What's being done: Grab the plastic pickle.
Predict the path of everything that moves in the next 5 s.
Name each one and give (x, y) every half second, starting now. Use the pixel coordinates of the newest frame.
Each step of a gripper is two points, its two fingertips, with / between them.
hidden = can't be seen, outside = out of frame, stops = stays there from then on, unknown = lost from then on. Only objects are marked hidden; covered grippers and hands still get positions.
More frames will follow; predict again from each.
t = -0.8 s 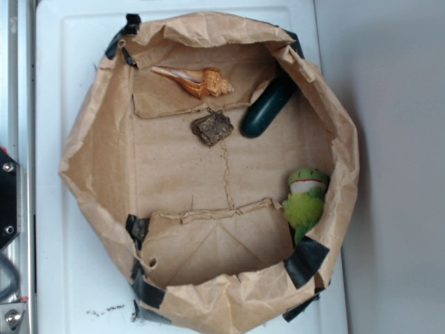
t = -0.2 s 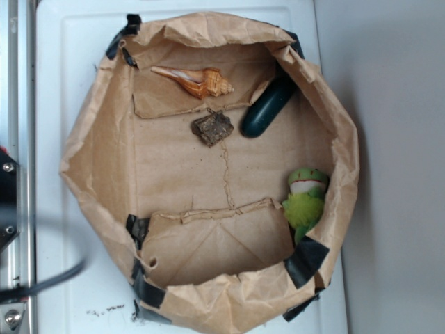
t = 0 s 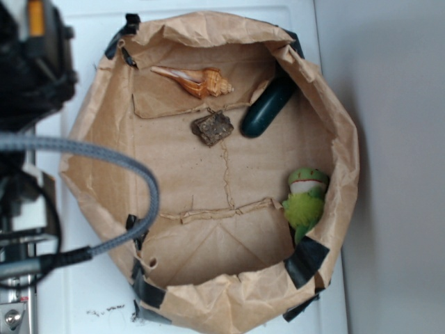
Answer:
black robot gripper: (38, 87)/(40, 191) (50, 83)/(59, 184) (94, 78)/(129, 168) (137, 74)/(199, 151) (163, 72)/(238, 141) (176, 82)/(244, 143) (202, 84)/(265, 139) (228, 83)/(285, 134) (236, 91)/(290, 141) (238, 102)/(288, 150) (238, 109)/(278, 149)

